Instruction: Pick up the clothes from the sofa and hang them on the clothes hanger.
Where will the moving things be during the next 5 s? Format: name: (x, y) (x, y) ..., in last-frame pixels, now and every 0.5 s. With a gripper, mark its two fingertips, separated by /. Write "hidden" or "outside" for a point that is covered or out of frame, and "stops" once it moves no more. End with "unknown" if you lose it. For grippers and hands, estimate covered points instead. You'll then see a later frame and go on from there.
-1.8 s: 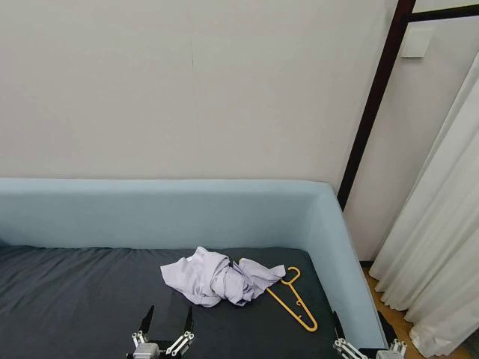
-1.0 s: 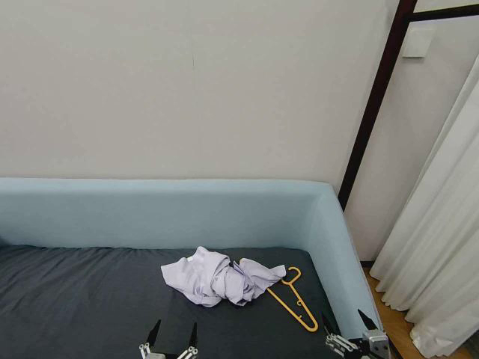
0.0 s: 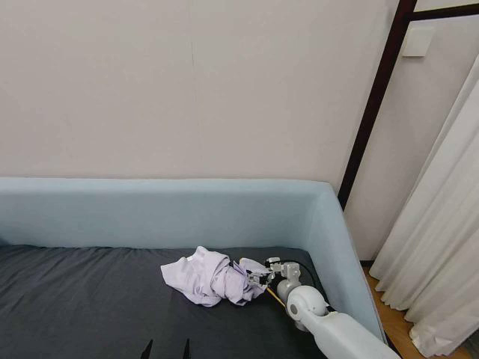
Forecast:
lavender shirt: (219, 277) (219, 277) (219, 277) (219, 276) (223, 254) (213, 220) (211, 269) (222, 313) stops
robot's left gripper: (153, 343)/(186, 342) (144, 341)/(177, 336) (143, 342)/(176, 336) (143, 343)/(176, 337) (140, 336)/(173, 329) (128, 333)/(161, 322) (118, 335)/(152, 324) (129, 334)/(162, 325) (132, 334)/(164, 325) (132, 341)/(164, 333) (131, 345)/(163, 337)
robot's right gripper: (270, 269)/(249, 271) (253, 275)/(237, 276) (250, 276)/(244, 276) (247, 273)/(247, 273) (238, 196)/(238, 196) (198, 58)/(197, 58) (250, 193)/(250, 193) (286, 300)/(285, 300) (305, 272)/(291, 273) (262, 258)/(240, 265) (246, 268)/(227, 277)

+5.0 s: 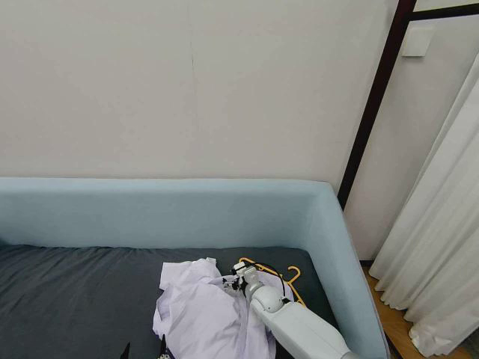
lavender shirt: (222, 313) (222, 313) (222, 313) (222, 313) (222, 313) (222, 313) (221, 297) (219, 258) (188, 246) (189, 308) (197, 313)
robot's left gripper: (131, 345)/(163, 337) (131, 345)/(163, 336) (132, 344)/(163, 336) (133, 343)/(164, 335) (131, 344)/(163, 335) (131, 344)/(163, 335) (131, 342)/(163, 333) (123, 321)/(154, 310) (106, 324)/(138, 310) (115, 309)/(146, 302) (117, 280)/(147, 280)
robot's right gripper: (246, 268)/(227, 277) (243, 276)/(231, 283) (245, 283)/(243, 284) (246, 277)/(241, 279) (250, 283)/(237, 290) (246, 285)/(243, 287) (247, 269)/(247, 269) (202, 176)/(202, 176) (193, 187)/(193, 187) (242, 311)/(241, 311) (249, 319)/(246, 324)

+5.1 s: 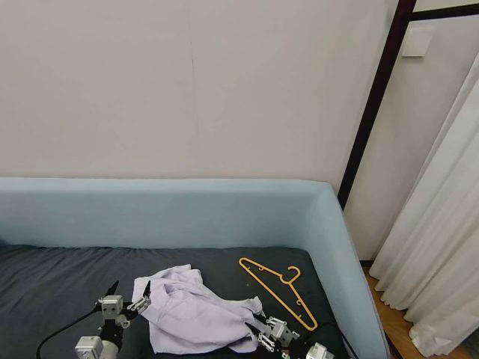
lavender shirt: (197, 313) (198, 313) (198, 313) (198, 313) (198, 313) (198, 313) (200, 302) (208, 288) (218, 273) (226, 263) (231, 263)
robot's left gripper: (119, 283)/(148, 282) (120, 291)/(150, 289) (115, 299)/(146, 297) (113, 303)/(144, 300) (112, 303)/(143, 299) (115, 301)/(146, 298) (115, 300)/(145, 296) (117, 282)/(147, 279) (145, 241)/(165, 253) (187, 236)/(199, 254) (203, 239)/(211, 252)
robot's right gripper: (252, 316)/(248, 323) (292, 292)/(271, 305) (253, 285)/(229, 302) (256, 295)/(234, 313) (262, 302)/(246, 315) (260, 311)/(254, 316) (255, 281)/(255, 281) (251, 205)/(251, 205) (245, 192)/(245, 192) (257, 197)/(257, 197) (265, 197)/(265, 197)

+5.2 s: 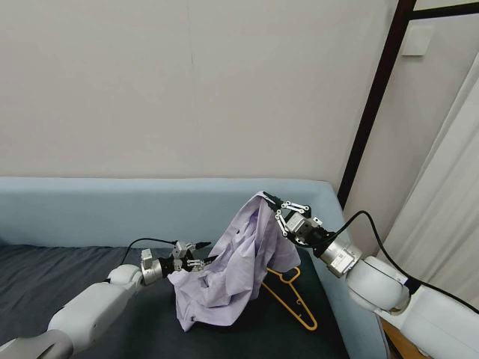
lavender shirt: (232, 263) (235, 263) (237, 263) (217, 230) (218, 194) (213, 224) (207, 256) (204, 289) (204, 311) stops
robot's left gripper: (209, 245)/(216, 256) (220, 250)/(221, 252) (198, 237)/(198, 237) (176, 157)/(176, 157) (155, 126)/(155, 126) (117, 142)/(117, 142) (130, 170)/(130, 170) (155, 231)/(155, 231) (166, 254)/(166, 254) stops
robot's right gripper: (266, 196)/(265, 196) (268, 195)/(267, 195) (281, 197)/(281, 197) (263, 163)/(263, 163) (272, 122)/(272, 122) (265, 125)/(265, 125) (264, 155)/(264, 155) (247, 229)/(247, 229) (242, 257)/(242, 257) (242, 255)/(233, 261) (295, 278)/(277, 290)

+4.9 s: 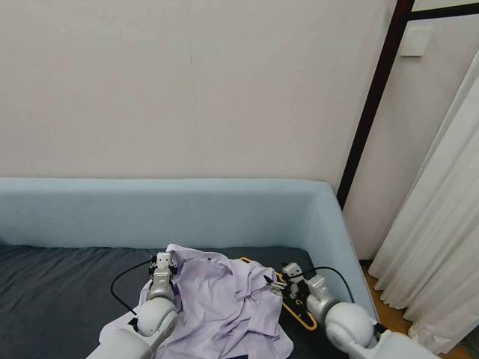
orange clothes hanger: (281, 290) (281, 290) (281, 290) (282, 287) (286, 271) (285, 233) (271, 259) (239, 289) (234, 286) (234, 272) (235, 254)
robot's left gripper: (166, 254)/(166, 254) (166, 258)/(166, 258) (166, 261)/(166, 261) (165, 262)/(165, 262) (166, 262)/(166, 262) (165, 261)/(166, 261) (166, 253)/(166, 253) (171, 248)/(172, 248) (172, 248)/(172, 248) (181, 255)/(181, 255) (202, 248)/(202, 248)
robot's right gripper: (285, 269)/(268, 279) (299, 280)/(283, 292) (306, 291)/(292, 298) (301, 298)/(297, 300) (302, 288)/(301, 288) (304, 246)/(303, 246) (303, 264)/(302, 265) (273, 297)/(272, 298) (260, 298)/(259, 299) (268, 291)/(267, 292) (260, 263)/(260, 264)

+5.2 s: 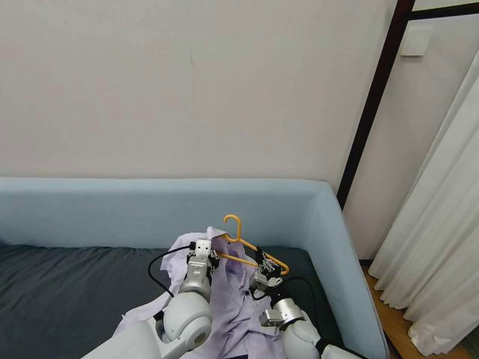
orange clothes hanger: (236, 248) (235, 242) (235, 237) (234, 232) (246, 229) (252, 230) (254, 232) (255, 234) (254, 234) (251, 229) (249, 224)
robot's left gripper: (207, 243)/(207, 243) (212, 249)/(212, 249) (209, 259)/(209, 259) (191, 265)/(205, 270) (182, 204)/(205, 222) (213, 195)/(218, 217) (220, 207)/(222, 229) (221, 228)/(221, 243) (222, 236)/(222, 239) (220, 238)/(220, 238) (219, 228)/(219, 229)
robot's right gripper: (259, 251)/(258, 252) (253, 246)/(253, 247) (252, 241)/(251, 242) (259, 233)/(258, 234) (269, 228)/(269, 229) (282, 229)/(282, 229) (281, 232)/(280, 233) (280, 232)/(279, 233) (279, 233)/(278, 234) (275, 231)/(270, 236) (288, 260)/(272, 277)

